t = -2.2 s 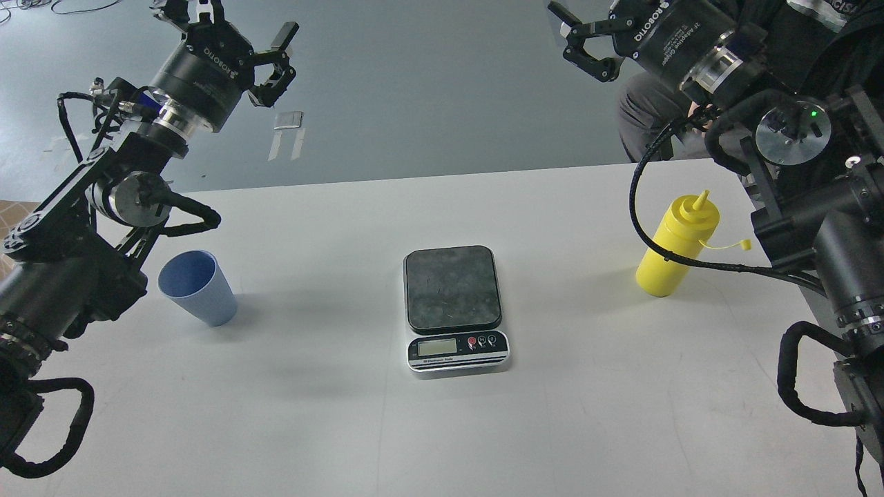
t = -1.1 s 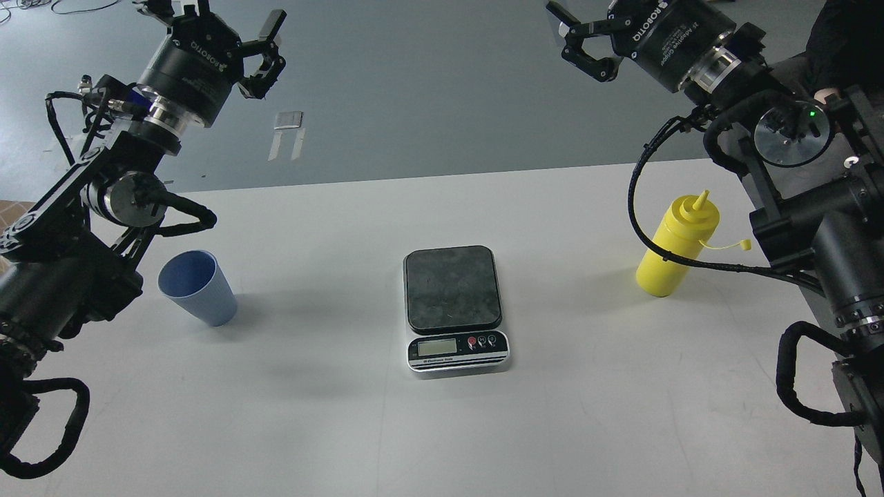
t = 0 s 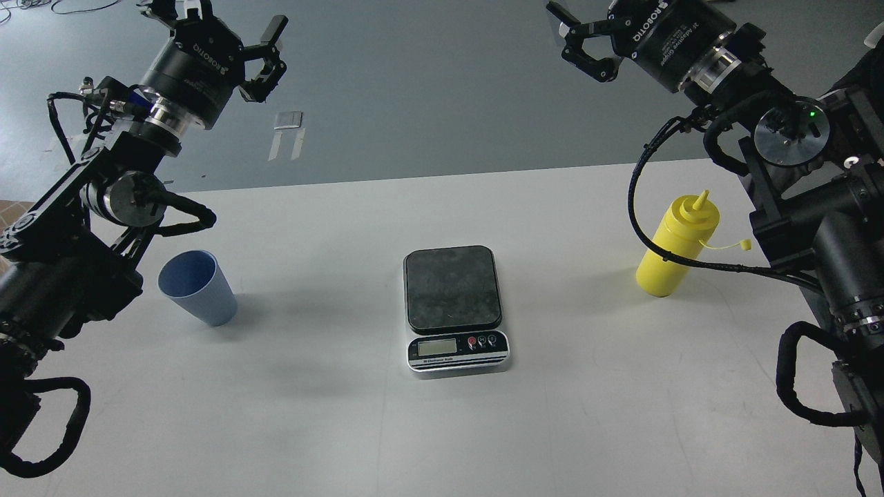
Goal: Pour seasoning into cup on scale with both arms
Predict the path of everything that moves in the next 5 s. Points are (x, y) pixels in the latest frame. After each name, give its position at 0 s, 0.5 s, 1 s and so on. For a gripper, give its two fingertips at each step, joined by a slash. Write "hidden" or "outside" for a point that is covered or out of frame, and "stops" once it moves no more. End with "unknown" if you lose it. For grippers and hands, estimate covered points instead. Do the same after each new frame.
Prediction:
robot's left gripper: outside/(272, 11) outside/(273, 11) outside/(273, 11) outside/(274, 12) outside/(277, 13) outside/(278, 17) outside/(273, 2) outside outside outside/(222, 7) (208, 58)/(162, 54)
robot's right gripper: outside outside outside outside outside outside outside outside/(551, 2) outside/(550, 4) outside/(546, 7) outside/(540, 9)

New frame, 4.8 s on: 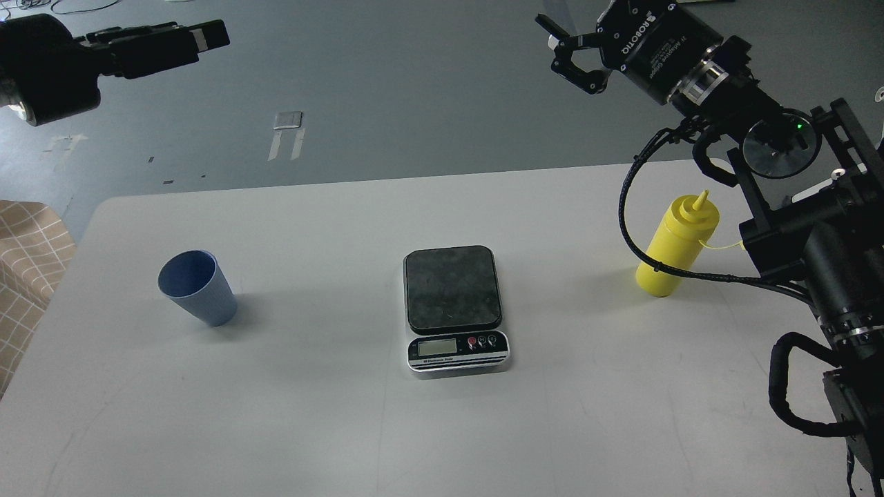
blue cup: (199, 287) (199, 287) (199, 287) (199, 287) (199, 287) (199, 287) (200, 287) (210, 232) (344, 129) (398, 177) (443, 239)
robot's left gripper: (221, 15)/(178, 16) (204, 120)/(155, 110) (200, 181)/(151, 171) (199, 225)/(153, 218) (204, 240)/(160, 237) (187, 261)/(146, 258) (176, 261)/(176, 261) (179, 236)/(179, 236) (305, 90)/(305, 90) (437, 155)/(437, 155) (452, 220)/(452, 220)

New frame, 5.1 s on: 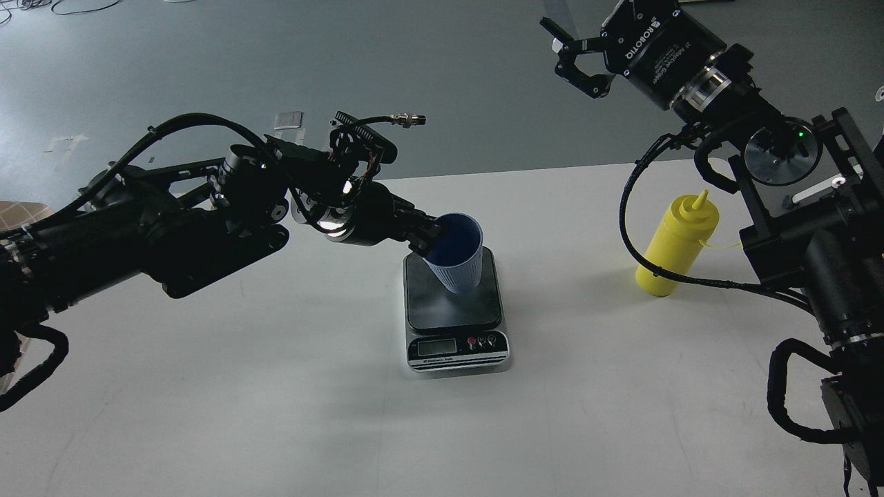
robot's left gripper: (449, 221)/(449, 221) (439, 223)/(439, 223) (436, 226)/(436, 226) (450, 233)/(437, 222) (459, 231)/(432, 212) (461, 185)/(421, 170) outside outside outside/(178, 18) outside/(173, 42) outside/(177, 43)
robot's right gripper: outside/(546, 12) outside/(545, 12) outside/(546, 12) outside/(547, 12) outside/(547, 12) outside/(547, 15) outside/(549, 16) outside/(567, 4) outside/(575, 6) outside/(589, 13) outside

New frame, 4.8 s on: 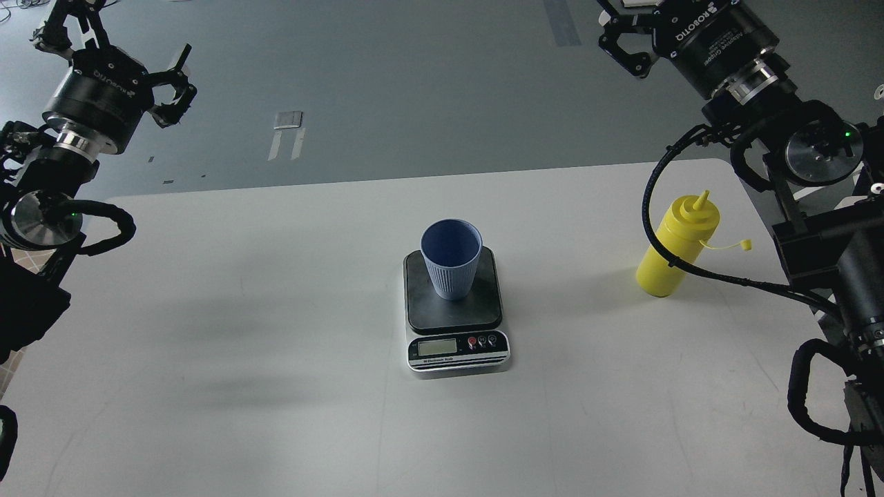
robot's left gripper: outside/(175, 42) outside/(180, 47) outside/(184, 53) (120, 3)/(186, 57) (117, 8)/(183, 62) (120, 18)/(185, 70) (120, 19)/(185, 72) (120, 19)/(185, 71) stops
robot's right gripper: outside outside outside outside/(818, 124) outside/(800, 204) (845, 206)/(766, 228) (813, 247)/(741, 264) (787, 254)/(720, 267) (771, 252)/(707, 263) (752, 243)/(691, 253) (736, 234)/(677, 244)

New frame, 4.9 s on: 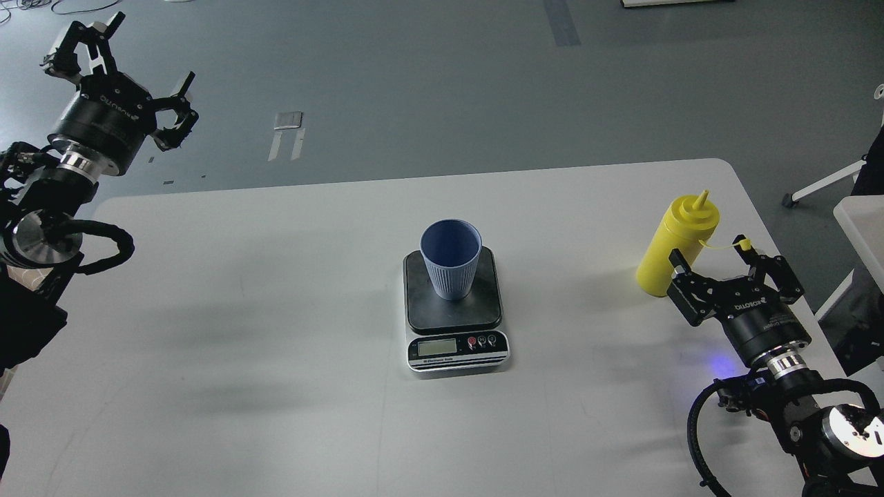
yellow squeeze bottle: (677, 244) (675, 242) (673, 232) (669, 199) (665, 166) (648, 108) (606, 77) (566, 87) (534, 106) (504, 125) (475, 144)
robot's right gripper: (739, 238)/(680, 248) (726, 224)/(669, 233) (689, 224)/(646, 233) (678, 223)/(648, 230) (682, 153)/(650, 172) (655, 70)/(635, 103) (581, 62)/(585, 95) (533, 88)/(554, 108) (479, 123)/(506, 134) (460, 134)/(487, 140) (453, 158)/(477, 160)

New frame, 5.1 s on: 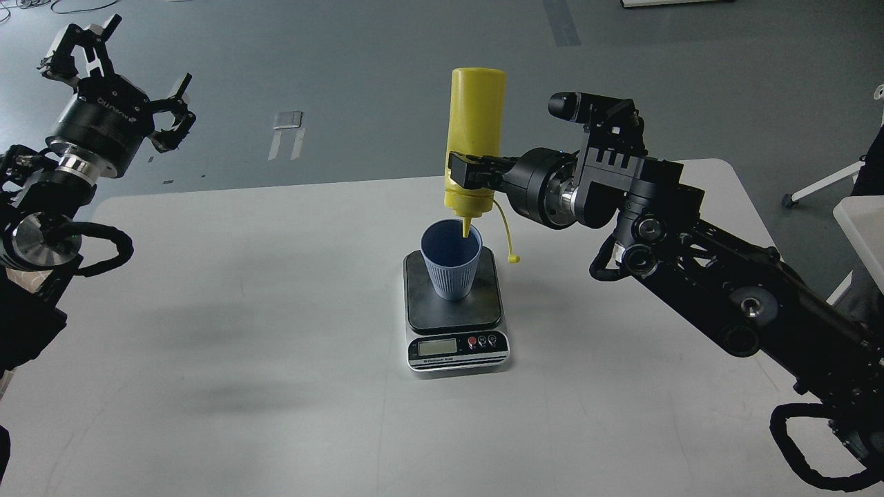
yellow squeeze bottle: (474, 144) (480, 132) (486, 121) (505, 96) (565, 70) (657, 109) (704, 158) (685, 181) (672, 209) (680, 229) (680, 236)
robot's right gripper: (452, 158)/(474, 160) (462, 160)/(462, 160) (462, 157)/(462, 157) (489, 107)/(489, 107) (565, 57)/(565, 57) (646, 93)/(646, 93) (709, 146)/(709, 146) (682, 161)/(678, 163) (681, 190)/(670, 192) (692, 213)/(676, 216) (704, 221)/(666, 228)

